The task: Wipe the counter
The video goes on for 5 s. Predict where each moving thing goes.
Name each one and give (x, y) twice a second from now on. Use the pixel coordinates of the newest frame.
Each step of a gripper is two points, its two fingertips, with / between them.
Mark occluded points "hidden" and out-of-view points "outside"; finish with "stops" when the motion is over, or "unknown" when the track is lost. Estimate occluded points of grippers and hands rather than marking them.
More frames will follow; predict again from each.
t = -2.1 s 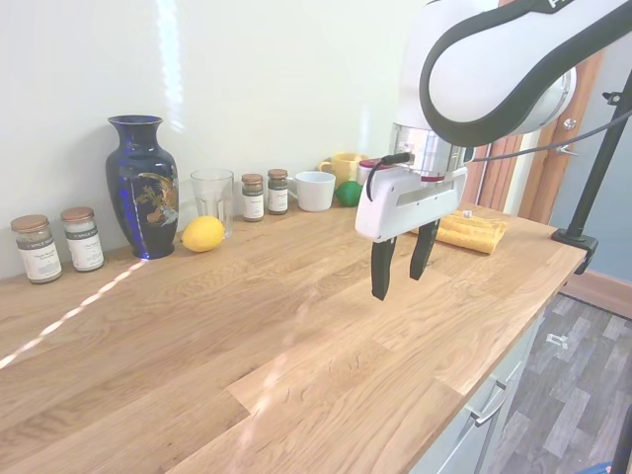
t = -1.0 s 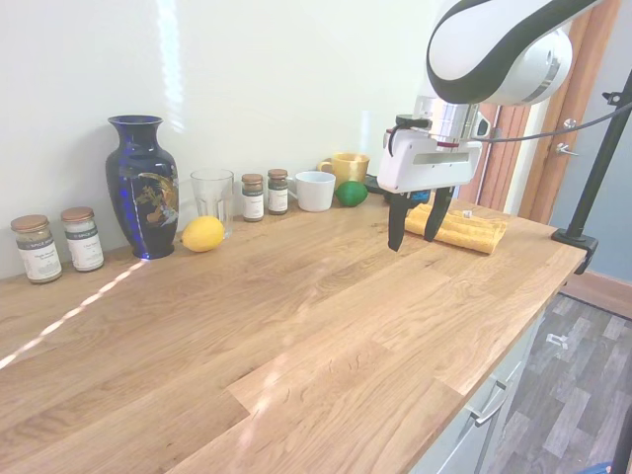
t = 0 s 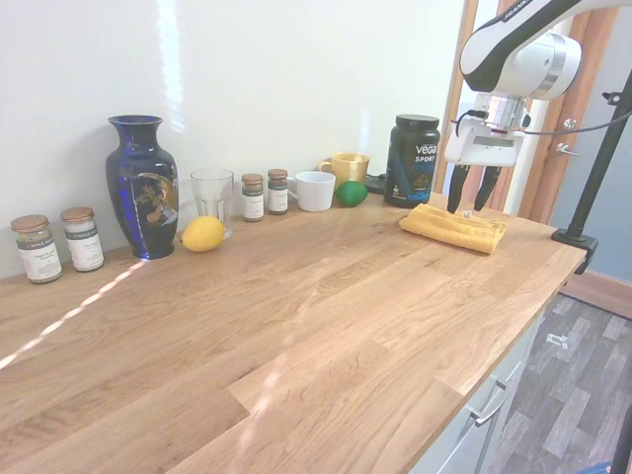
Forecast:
yellow towel: (454, 229) (454, 229) (454, 229) (454, 229) (454, 228) (453, 228) (452, 227) (452, 227) (440, 232) (404, 247) (359, 269)
robot gripper: (451, 212)/(477, 210) (455, 210)/(477, 206) (446, 222)/(465, 215) (443, 231)/(461, 222) (444, 232)/(460, 223) (445, 232)/(458, 223) (445, 230)/(455, 224) (445, 230)/(455, 224) (434, 235)/(444, 228) (397, 251)/(408, 242) (352, 272)/(364, 259)

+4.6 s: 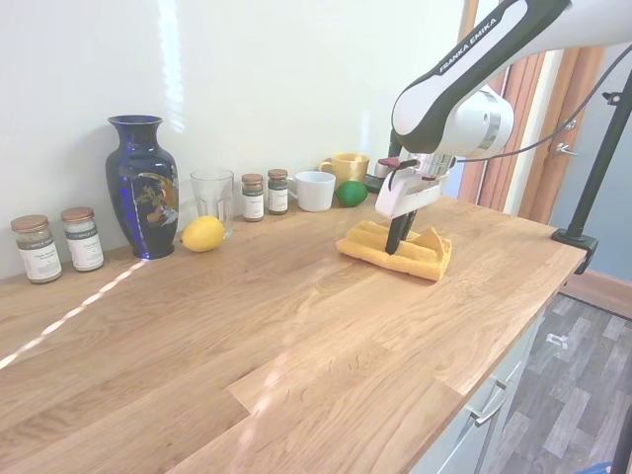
yellow towel: (397, 250) (350, 273) (308, 295) (274, 315) (243, 339) (236, 347) (261, 323) (311, 285) (352, 263) (397, 250) (443, 238)
robot gripper: (390, 254)/(401, 245) (343, 276)/(355, 263) (300, 298)/(313, 281) (266, 320)/(278, 300) (234, 344)/(246, 323) (226, 353)/(238, 331) (252, 325)/(264, 305) (304, 284)/(315, 270) (346, 262)/(356, 252) (390, 250)/(400, 241) (436, 238)/(446, 232)

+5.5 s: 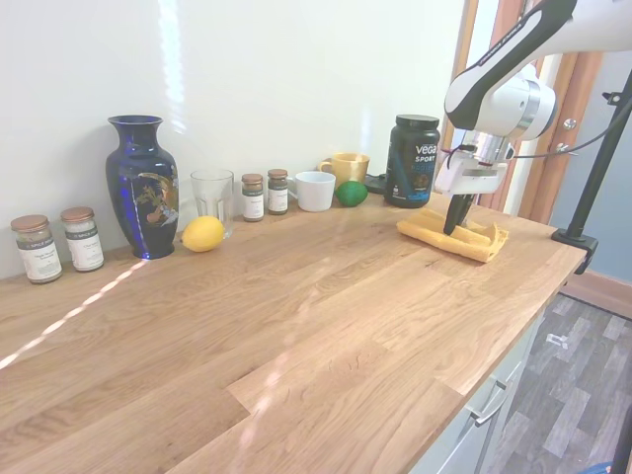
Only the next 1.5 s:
robot gripper: (446, 235)/(456, 229) (448, 233)/(458, 228) (445, 228)/(459, 224) (441, 222)/(460, 220)

